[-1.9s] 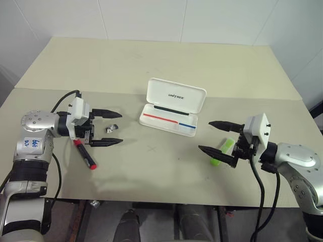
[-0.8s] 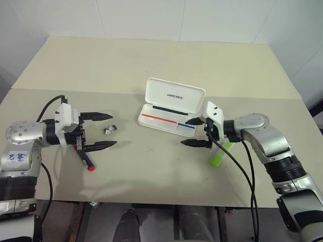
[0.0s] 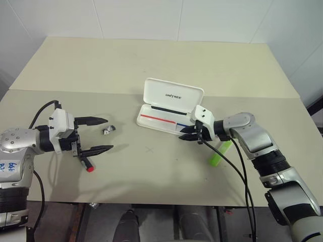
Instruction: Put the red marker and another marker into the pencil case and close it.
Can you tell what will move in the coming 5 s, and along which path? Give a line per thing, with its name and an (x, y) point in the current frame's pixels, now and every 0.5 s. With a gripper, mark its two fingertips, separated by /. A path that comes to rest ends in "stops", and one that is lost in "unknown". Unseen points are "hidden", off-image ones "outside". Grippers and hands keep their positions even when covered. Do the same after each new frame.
white pencil case: (172, 107) (167, 113) (169, 128) (169, 130) (170, 131) (170, 132) (170, 132) (170, 132) (170, 132) (170, 132) (173, 132)
red and black marker: (82, 155) (82, 155) (82, 155) (82, 155) (82, 155) (82, 155) (82, 155) (82, 155) (80, 154) (89, 124) (131, 123)
left gripper: (108, 121)/(114, 146) (107, 118)/(112, 144) (99, 116)/(104, 141) (98, 119)/(105, 144) (95, 123)/(102, 148) (81, 122)/(99, 138) (63, 140)/(90, 148) (61, 144)/(90, 149) (73, 146)/(85, 146) (91, 118)/(98, 120) (137, 118)/(141, 123)
right gripper: (180, 131)/(179, 137) (179, 141)/(178, 144) (184, 154)/(183, 157) (182, 149)/(184, 170) (181, 143)/(183, 169) (194, 135)/(193, 160) (200, 132)/(198, 155) (200, 131)/(198, 154) (200, 130)/(198, 153) (201, 131)/(199, 155) (206, 134)/(200, 157)

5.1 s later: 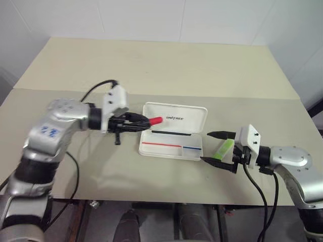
red and black marker: (141, 125) (172, 125) (174, 133) (176, 141) stops
green highlighter: (222, 152) (222, 152) (222, 152) (222, 152) (222, 152) (222, 152) (223, 152) (226, 150) (230, 145) (219, 103) (180, 141)
left gripper: (148, 119)/(150, 126) (177, 122)/(179, 127) (184, 125)/(185, 135) (184, 118)/(184, 138) (176, 100)/(173, 130) (158, 94)/(155, 125) (148, 99)/(146, 128) (149, 100)/(147, 129) (149, 99)/(147, 128) (139, 100)/(139, 128) (125, 112)/(126, 139)
right gripper: (207, 134)/(200, 157) (215, 137)/(204, 159) (216, 138)/(204, 159) (222, 141)/(207, 158) (235, 145)/(214, 152) (240, 145)/(215, 148) (239, 143)/(214, 145) (238, 142)/(217, 144) (236, 138)/(224, 139) (221, 95)/(209, 101) (174, 134)/(170, 145)

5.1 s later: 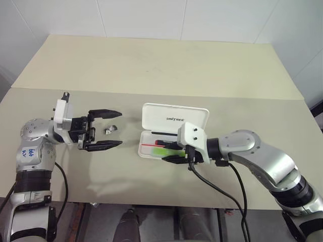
green highlighter: (171, 153) (166, 148) (163, 149) stops
small black and white eraser: (110, 130) (110, 130) (110, 130) (110, 130) (110, 130) (110, 130) (110, 130) (110, 129) (116, 121) (128, 102) (178, 125)
left gripper: (122, 114)/(123, 142) (119, 117)/(121, 144) (119, 115)/(121, 143) (116, 109)/(123, 134) (112, 105)/(125, 125) (110, 118)/(124, 137) (110, 120)/(122, 137) (114, 120)/(123, 135) (120, 116)/(126, 126) (132, 99)/(134, 104) (181, 122)/(185, 129)
right gripper: (164, 147)/(161, 158) (156, 142)/(156, 153) (153, 138)/(152, 154) (163, 136)/(160, 159) (178, 136)/(174, 162) (186, 134)/(181, 158) (192, 132)/(186, 155) (199, 132)/(191, 154) (206, 130)/(197, 152) (215, 129)/(204, 150) (226, 136)/(216, 157)

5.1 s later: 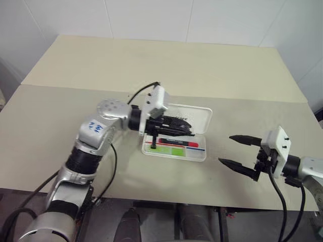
white pencil case: (174, 132) (174, 132) (174, 132) (174, 132) (175, 132) (176, 132) (176, 132) (176, 135) (176, 141) (175, 145) (175, 145)
small black and white eraser: (188, 130) (198, 145) (195, 149) (193, 151) (193, 151) (193, 151) (193, 151) (193, 151) (193, 151) hidden hidden
left gripper: (191, 127)/(195, 135) (203, 143)/(204, 148) (202, 143)/(203, 152) (206, 136)/(207, 155) (191, 116)/(191, 142) (156, 92)/(156, 108) (147, 92)/(146, 94) (154, 107)/(154, 110) (161, 122)/(161, 124) (166, 139)/(166, 141) (157, 124)/(157, 136)
right gripper: (229, 137)/(219, 159) (233, 146)/(224, 169) (234, 147)/(224, 168) (235, 146)/(223, 167) (233, 140)/(223, 162) (231, 132)/(223, 156) (231, 127)/(225, 151) (235, 125)/(230, 149) (240, 125)/(238, 150) (241, 123)/(238, 147) (241, 120)/(238, 144)

